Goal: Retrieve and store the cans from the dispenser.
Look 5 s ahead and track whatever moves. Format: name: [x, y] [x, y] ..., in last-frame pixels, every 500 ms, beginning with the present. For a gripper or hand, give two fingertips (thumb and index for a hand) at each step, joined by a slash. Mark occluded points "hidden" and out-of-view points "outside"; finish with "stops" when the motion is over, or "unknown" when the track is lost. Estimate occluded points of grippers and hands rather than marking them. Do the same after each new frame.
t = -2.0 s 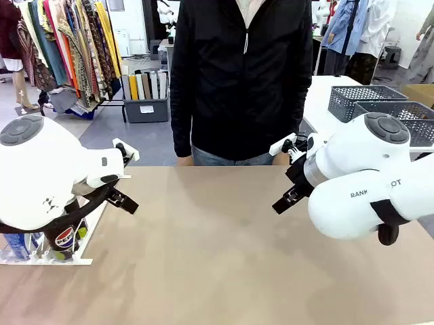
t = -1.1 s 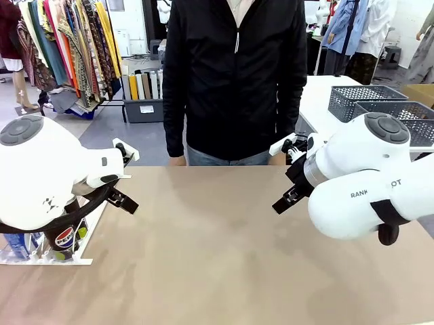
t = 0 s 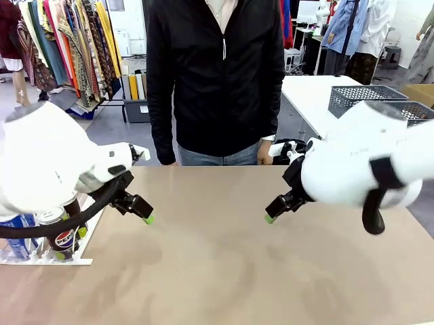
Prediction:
gray plastic basket: [398, 124] [398, 124] [398, 124] [398, 124] [400, 127] [385, 149] [366, 174] [348, 200] [344, 205] stops
hand on the left: [179, 177]/[174, 186] outside outside [367, 125]/[373, 135] [369, 118]/[381, 128] [336, 126]/[346, 135] [294, 138]/[301, 147] [252, 149]/[256, 158] [197, 172]/[194, 180] [198, 174]/[193, 183] [205, 174]/[200, 182]
hand on the right: [258, 163]/[263, 169] [280, 155]/[281, 162] [318, 126]/[317, 136] [352, 99]/[351, 111] [358, 101]/[358, 111] [342, 114]/[344, 123] [321, 130]/[324, 137] [299, 145]/[305, 152] [271, 161]/[277, 168] [267, 163]/[272, 170] [286, 163]/[289, 170]
robot's left gripper: [151, 220]/[128, 212] [73, 163]/[60, 177] outside outside outside outside [1, 195]/outside [5, 198]/outside [4, 219]/outside [18, 227]/outside [30, 226]/outside
robot's right gripper: [292, 212]/[268, 219] [346, 166]/[342, 144] outside outside outside stops

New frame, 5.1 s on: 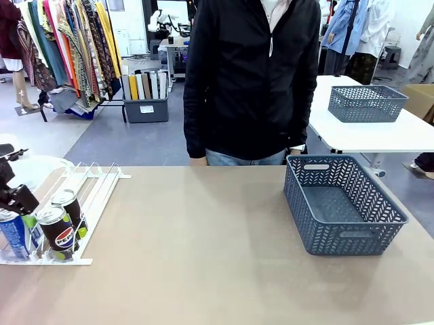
blue drink can: [15, 234] [15, 233] [16, 233] [11, 229] [6, 224] hidden hidden [58, 153] [92, 175] [150, 212] [197, 242]
blue drink can: [24, 217] [24, 217] [24, 217] [19, 223] [14, 231] [12, 234] stops
hand on the left: [206, 173]/[201, 181] [196, 174]/[191, 182] [186, 174]/[181, 182] [182, 175]/[177, 183] [180, 177]/[175, 185] [184, 177]/[178, 185] [191, 176]/[186, 185] [195, 177]/[190, 185] outside outside outside
hand on the right: [290, 162]/[292, 170] [274, 164]/[277, 172] [257, 166]/[262, 174] [254, 167]/[259, 174] [253, 167]/[258, 174] [260, 168]/[265, 175] [269, 169]/[274, 176] [273, 169]/[277, 176] stops
robot's left gripper: [31, 226]/outside [32, 222]/outside [26, 227]/[2, 228] [25, 226]/[2, 228] [6, 212]/outside outside outside outside [149, 164]/[131, 160] [202, 225]/[185, 215] [205, 245]/[188, 235]

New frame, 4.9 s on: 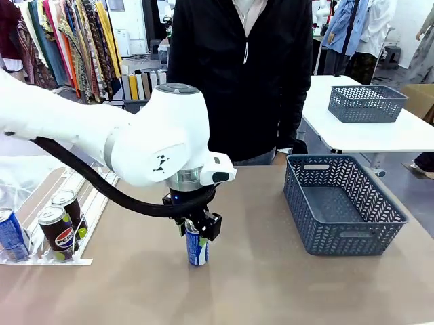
blue drink can: [197, 242] [200, 241] [203, 240] [203, 240] [203, 240] [232, 227] [306, 194] [334, 181] stops
hand on the left: outside outside outside outside [222, 179]/[207, 191] [249, 209]/[223, 227] [316, 179]/[316, 197] [345, 173]/[346, 186] [275, 157]/[271, 165] [216, 155]/[212, 160] [207, 165]/[203, 170]
robot's left gripper: [203, 244]/[186, 233] [209, 243]/[192, 233] [216, 236]/[189, 221] [184, 181]/[154, 171] [43, 140]/[24, 155] outside outside outside outside outside outside

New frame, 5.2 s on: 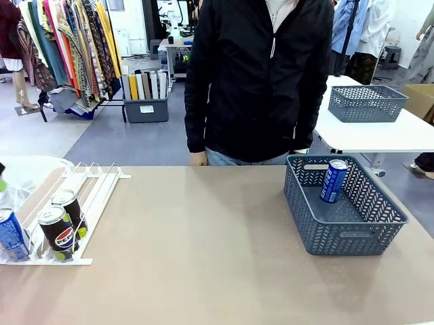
blue drink can: [12, 234] [12, 234] [11, 234] [11, 235] [11, 235] hidden hidden hidden hidden [122, 151] [197, 206]
hand on the left: [206, 167]/[202, 173] [190, 172]/[186, 179] [178, 177]/[173, 185] [181, 176]/[176, 184] [184, 175]/[179, 183] [184, 175]/[179, 183] [184, 175]/[179, 183] [185, 175]/[180, 183] [186, 175]/[181, 183] [188, 175]/[182, 183] outside
robot's left gripper: [0, 189]/outside [11, 219]/outside [22, 229]/outside [24, 231]/outside [19, 232]/outside [13, 224]/outside outside outside outside [136, 143]/[115, 143] [214, 212]/[194, 208]

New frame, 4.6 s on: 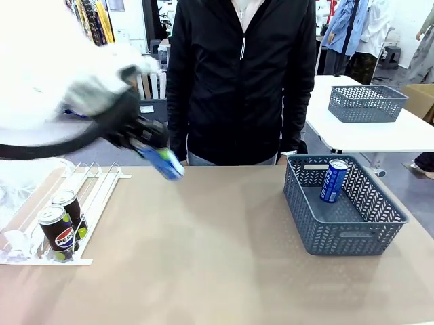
blue drink can: [160, 158] [207, 218] [220, 226] [221, 227] [221, 227] [223, 224] [223, 224] [245, 213] [281, 193] [309, 178] [310, 180]
hand on the left: [188, 175]/[182, 183] outside outside outside outside outside [232, 174]/[220, 182] [255, 171]/[245, 180] [294, 167]/[286, 176] [321, 160]/[316, 170] [289, 150]/[286, 158]
robot's left gripper: [166, 156]/[146, 155] [218, 217]/[197, 213] [231, 228]/[211, 226] [232, 229]/[212, 226] [234, 229]/[211, 226] [236, 207]/[202, 204] [190, 158]/[156, 163] [34, 157]/[21, 182] [3, 169]/outside [5, 164]/outside [3, 165]/outside

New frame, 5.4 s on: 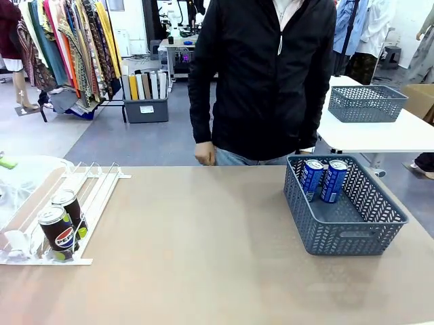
gray plastic basket: [344, 205] [344, 205] [344, 205] [345, 199] [358, 169] [382, 134] [397, 124] stops
blue drink can: [334, 181] [334, 181] [334, 181] [333, 175] [340, 151] [360, 124] [377, 116] stops
blue drink can: [310, 180] [310, 180] [310, 180] [311, 175] [325, 153] [356, 128] [381, 122] stops
black Pepsi can: [59, 233] [59, 233] [59, 233] [59, 233] [59, 233] [59, 233] [59, 233] [58, 231] [46, 211] [30, 185] [31, 183]
black Pepsi can: [71, 215] [71, 215] [71, 215] [71, 215] [71, 215] [71, 215] [71, 215] [71, 215] [67, 222] [60, 233] [60, 233]
hand on the left: [213, 162]/[209, 165] [212, 165]/[207, 169] [263, 157]/[255, 176] [294, 151]/[290, 177] [316, 140]/[323, 158] [362, 125]/[369, 133] [384, 120]/[390, 127] [319, 140]/[315, 149] [224, 169]/[219, 177] [190, 173]/[184, 181] [180, 175]/[175, 183]
hand on the right: outside outside outside [347, 148]/[360, 159] [336, 132]/[347, 131] [341, 109]/[349, 108] [355, 102]/[356, 107] [333, 122]/[327, 132] [287, 157]/[287, 162] [268, 163]/[273, 168] [262, 165]/[267, 171]
robot's left gripper: [14, 167]/outside [40, 181]/[2, 196] [53, 197]/[10, 205] [53, 215]/[14, 216] [63, 224]/[28, 224] [74, 226]/[40, 227] [73, 228]/[45, 229] [70, 228]/[46, 229] [59, 210]/[35, 211] [38, 173]/[10, 177] [41, 176]/[13, 181]

